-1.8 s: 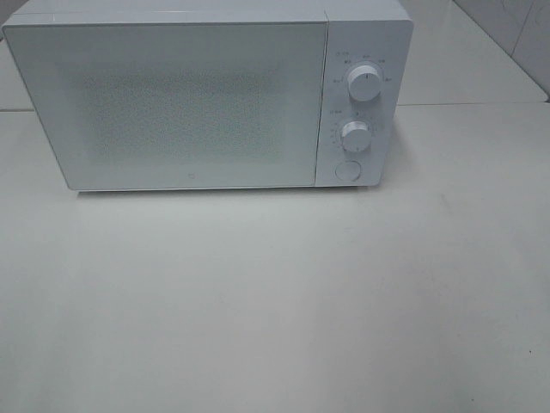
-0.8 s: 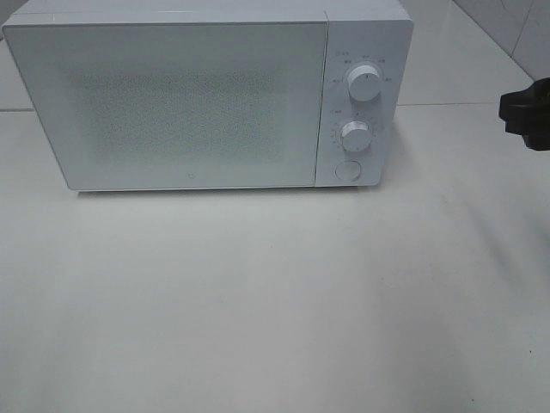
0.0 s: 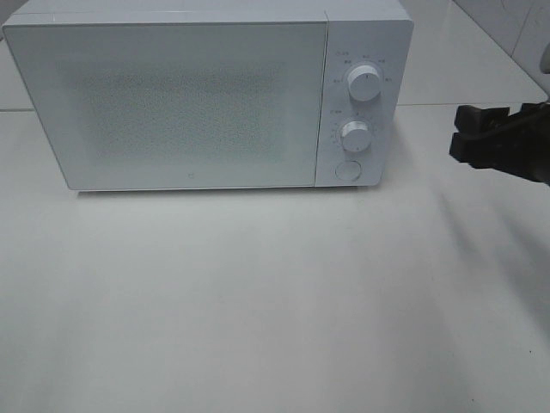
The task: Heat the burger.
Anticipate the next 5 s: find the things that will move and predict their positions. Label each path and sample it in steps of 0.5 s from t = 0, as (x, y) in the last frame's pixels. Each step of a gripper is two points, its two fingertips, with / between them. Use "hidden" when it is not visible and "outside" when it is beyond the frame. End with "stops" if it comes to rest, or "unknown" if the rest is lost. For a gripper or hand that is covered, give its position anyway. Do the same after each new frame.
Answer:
black robot gripper: (452, 149)/(462, 113) (371, 194)/(390, 153) (361, 197)/(383, 160) (371, 194)/(386, 168) (380, 192)/(388, 175) (390, 189)/(390, 182) (361, 187)/(361, 180) (355, 182)/(355, 175) (355, 178)/(355, 171) (348, 176)/(348, 169) (345, 173)/(345, 167)

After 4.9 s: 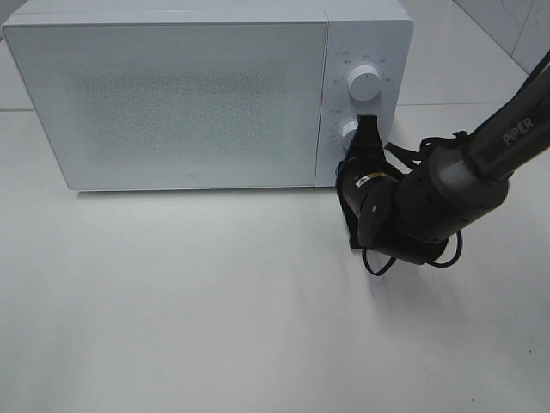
white microwave door: (175, 103) (175, 103) (175, 109) (150, 163) (87, 201) (54, 215) stops
black robot gripper: (345, 174)/(345, 168) (345, 172)/(345, 166) (344, 171)/(344, 165) (343, 174)/(343, 168) (344, 172)/(344, 166) (342, 173)/(342, 167) (336, 187)/(337, 181) (322, 214)/(325, 207) (317, 221)/(321, 211) (335, 207)/(338, 191) (341, 204)/(341, 176)

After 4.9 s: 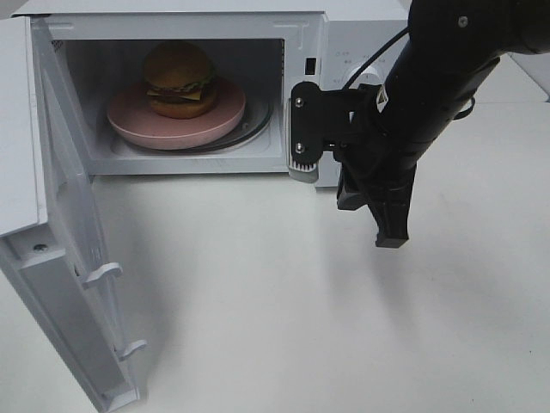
pink plate: (176, 114) (176, 114) (176, 114) (176, 114) (176, 114) (176, 114) (176, 114) (176, 114) (176, 114) (183, 114) (191, 114)
burger: (180, 80) (180, 80) (180, 80) (180, 80) (180, 80) (180, 80) (180, 80) (180, 80) (180, 80) (186, 81) (196, 81)
black robot gripper: (345, 205)/(345, 176) (322, 199)/(323, 172) (299, 194)/(301, 168) (276, 189)/(278, 163) (253, 183)/(254, 156) (230, 177)/(231, 150) (216, 169)/(217, 140) (214, 171)/(215, 140) (200, 171)/(203, 137) (197, 158)/(199, 137) (199, 148)/(201, 138)

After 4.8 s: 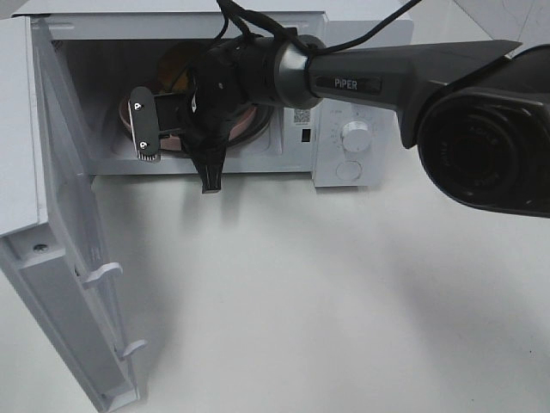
pink plate: (188, 114) (196, 114) (198, 122) (201, 132) (209, 145) (238, 163) (273, 181) (316, 196) (359, 212) (422, 209) (489, 201)
burger: (192, 81) (202, 80) (202, 88) (206, 97) (213, 106) (241, 122) (276, 136) (322, 146) (367, 157) hidden hidden
black robot gripper: (197, 149)/(198, 138) (203, 146)/(204, 138) (206, 156)/(207, 147) (217, 168)/(218, 159) (236, 182)/(237, 173) (274, 201)/(274, 191) (314, 225)/(312, 214) (358, 257)/(353, 242) (402, 289)/(394, 270) outside outside

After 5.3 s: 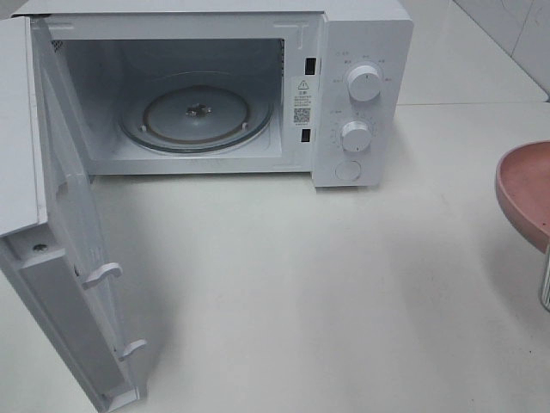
pink plate: (529, 196) hidden hidden hidden hidden hidden hidden (542, 292) stops
black robot gripper: outside outside outside outside (545, 342)/(541, 327) (540, 347)/(539, 329) (522, 332)/(506, 288) (499, 301)/(480, 262) (484, 281)/(477, 261) outside outside

